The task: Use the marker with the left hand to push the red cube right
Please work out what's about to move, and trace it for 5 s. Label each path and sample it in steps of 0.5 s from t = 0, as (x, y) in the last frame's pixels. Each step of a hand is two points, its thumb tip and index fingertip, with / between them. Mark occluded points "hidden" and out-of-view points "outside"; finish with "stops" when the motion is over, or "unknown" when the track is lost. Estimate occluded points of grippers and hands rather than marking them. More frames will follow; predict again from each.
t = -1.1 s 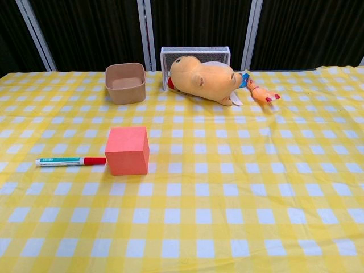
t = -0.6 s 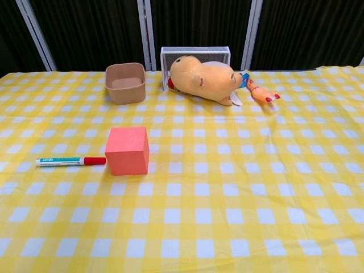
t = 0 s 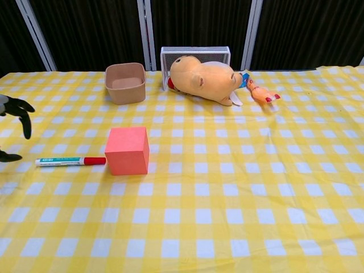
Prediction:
marker with red cap: (71, 162) (71, 162) (71, 163) (69, 162) (63, 154) (65, 154) (106, 156) (137, 155) (141, 153) (147, 153) (172, 154)
red cube: (127, 151) (127, 151) (127, 151) (127, 151) (127, 151) (131, 151) (155, 152) (188, 153) (196, 154) (204, 154) (226, 155)
left robot hand: (21, 158)/(28, 138) (52, 159)/(56, 147) (61, 164)/(63, 154) (62, 168)/(64, 157) (56, 160)/(57, 150) (57, 160)/(58, 151) (99, 162)/(101, 152) (129, 161)/(130, 151) (134, 159)/(134, 149) (139, 160)/(140, 150) (164, 161)/(165, 151)

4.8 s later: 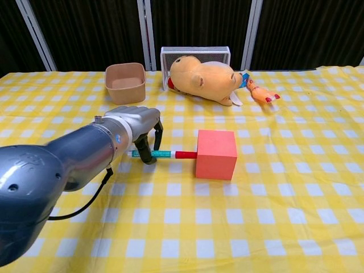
marker with red cap: (163, 154) (187, 154) (203, 157) (204, 155) (222, 153) (219, 152) (192, 149) (140, 147) (78, 153) (80, 154) (81, 154)
red cube: (216, 155) (240, 155) (258, 159) (258, 159) (275, 157) (276, 158) (271, 159) stops
left robot hand: (155, 161)/(156, 151) (177, 161)/(178, 151) (193, 163)/(194, 153) (193, 162)/(195, 151) (211, 161)/(213, 150) (208, 160)/(209, 149) (183, 155)/(185, 145) (131, 153)/(133, 143) (65, 159)/(69, 142) (38, 158)/(53, 110) (22, 157)/(44, 90)

